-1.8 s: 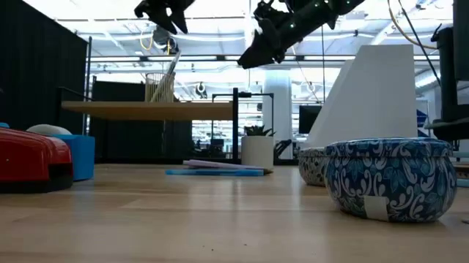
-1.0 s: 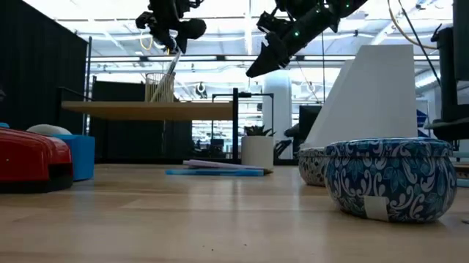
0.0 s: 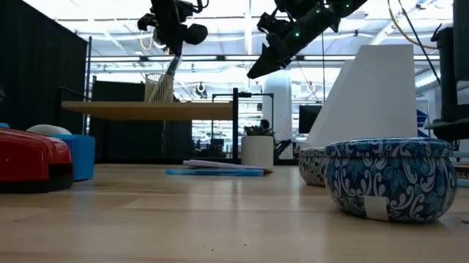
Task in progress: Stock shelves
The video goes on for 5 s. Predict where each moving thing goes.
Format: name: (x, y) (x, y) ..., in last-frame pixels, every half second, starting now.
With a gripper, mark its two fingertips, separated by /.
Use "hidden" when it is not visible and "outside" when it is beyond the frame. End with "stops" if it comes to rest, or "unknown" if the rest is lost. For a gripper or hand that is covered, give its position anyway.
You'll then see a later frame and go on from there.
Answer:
gray metal ruler: (168, 75) (169, 48) (189, 18) (198, 5) (196, 4) (195, 3) (207, 34) (227, 93) (230, 131) (229, 153) (229, 159)
left gripper: (177, 56)/(180, 56) (174, 24)/(177, 24) outside outside outside outside outside (146, 1)/(176, 2) (144, 2)/(174, 4) (146, 10)/(174, 13) (155, 28)/(176, 29)
right gripper: (247, 75)/(251, 79) (247, 75)/(251, 78) (233, 34)/(239, 26) (223, 10)/(228, 0) (216, 6)/(221, 0) (210, 1)/(213, 0) (215, 39)/(219, 36) (237, 97)/(240, 94) (238, 133)/(243, 133) (237, 136)/(244, 139) (245, 101)/(252, 105)

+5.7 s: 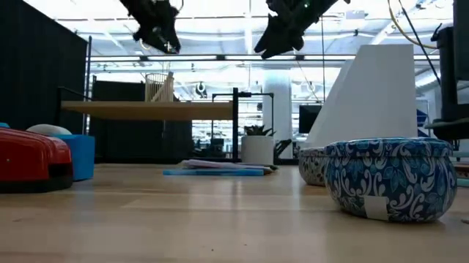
beige pen: (161, 87) (161, 87) (161, 87) (159, 87) (156, 84) (159, 65) (171, 22) (195, 7) (205, 10) (214, 41) (224, 78)
left gripper: (168, 53)/(179, 53) (166, 64)/(177, 65) (164, 75)/(176, 78) (163, 77)/(174, 81) (163, 73)/(172, 77) (165, 48)/(171, 50) (164, 5)/(171, 6) outside (186, 8)/(202, 0) (187, 11)/(199, 3) (187, 15)/(196, 6)
right gripper: (255, 51)/(263, 58) (257, 53)/(264, 60) (258, 56)/(265, 62) (259, 56)/(265, 62) (258, 56)/(265, 62) (254, 51)/(261, 57) (236, 31)/(244, 37) (209, 16)/(204, 6) (201, 13)/(198, 6) (211, 47)/(210, 44) (223, 89)/(224, 89)

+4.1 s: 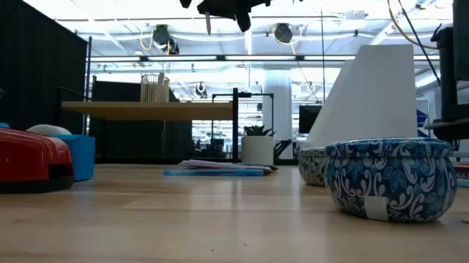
beige pen: (207, 11) (216, 48) (226, 85) (236, 123) (239, 139) (243, 156) (245, 169) stops
left gripper: (186, 8)/(202, 0) (187, 12)/(199, 3) (187, 16)/(196, 6) (188, 20)/(193, 9) (179, 26)/(184, 19) (170, 32)/(175, 28) (162, 40)/(168, 38) (159, 54)/(166, 53) (157, 69)/(163, 67) (156, 76)/(162, 74) (157, 76)/(160, 75)
right gripper: (201, 12)/(199, 8) (213, 55)/(213, 53) (226, 98)/(227, 98) (238, 140)/(241, 143) (244, 111)/(246, 116) (249, 81)/(252, 88) (254, 58)/(257, 67) (258, 63)/(261, 71) (262, 68)/(265, 75) stops

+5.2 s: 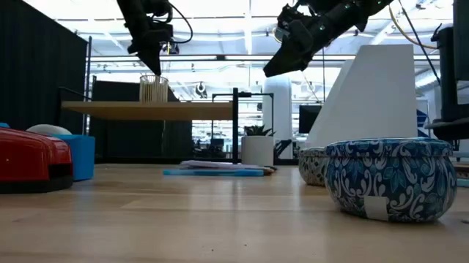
long thin white box: (155, 87) (155, 72) (155, 59) hidden hidden (240, 193) (240, 201) (240, 201) (240, 201) (240, 201) (231, 198)
left gripper: (157, 76)/(160, 75) (154, 59)/(157, 58) (154, 45)/(157, 44) outside outside (160, 6)/(178, 0) (153, 11)/(180, 2) (150, 12)/(175, 4) (151, 11)/(168, 2) (151, 10)/(162, 0) (150, 9)/(161, 1)
right gripper: (263, 69)/(267, 77) (262, 68)/(266, 76) (255, 58)/(258, 63) (239, 38)/(238, 32) (224, 21)/(219, 6) (220, 41)/(215, 30) (241, 69)/(245, 71) (247, 83)/(253, 87) (238, 96)/(273, 101) (223, 127)/(279, 136) (204, 180)/(250, 197)

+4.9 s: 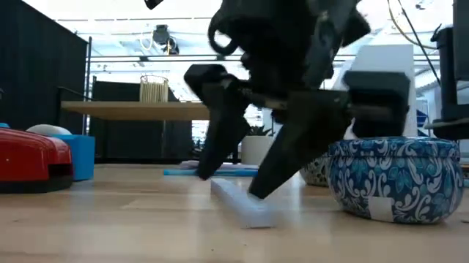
long thin white box: (239, 200) (213, 191) (203, 184) (217, 179) (231, 175) stops
gold wire pen holder: (154, 90) (154, 90) (154, 90) (154, 90) (154, 90) (154, 90) (154, 90) (154, 90) (154, 90) (161, 70) (180, 30)
left gripper: (150, 9)/(161, 1) (150, 9)/(161, 1) (151, 9)/(161, 1) (152, 8)/(161, 1) (153, 7)/(161, 1) (169, 25)/(174, 19) (152, 64)/(163, 61) (156, 80)/(165, 78) (160, 86)/(164, 89) (166, 61)/(170, 64) (174, 14)/(178, 15)
right gripper: (202, 179)/(256, 198) (209, 182)/(233, 195) (216, 167)/(222, 178) (224, 124)/(231, 141) (231, 82)/(239, 103) (248, 31)/(257, 53) (265, 53)/(273, 64) (271, 60)/(277, 69) (273, 61)/(278, 70) (271, 60)/(276, 69) (268, 31)/(277, 52)

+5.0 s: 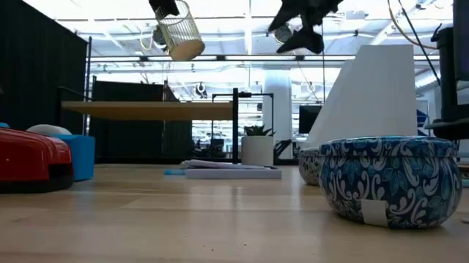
gold wire pen holder: (180, 30) (170, 58) (166, 82) (168, 102) (171, 122) (172, 134) stops
left gripper: (174, 14)/(178, 15) (165, 36)/(170, 35) (161, 54)/(167, 53) (163, 66)/(169, 69) (166, 78)/(172, 84) (166, 75)/(172, 82) (162, 50)/(167, 52) (158, 25)/(162, 23) (157, 23)/(160, 20) (157, 28)/(160, 25) (157, 31)/(160, 28)
right gripper: (268, 31)/(277, 52) (292, 33)/(297, 53) (307, 38)/(310, 55) (311, 46)/(314, 57) (315, 54)/(318, 60) (309, 68)/(314, 71) (290, 91)/(295, 94) (270, 114)/(276, 117) (264, 128)/(269, 131) (261, 139)/(265, 143) (259, 146)/(264, 150)

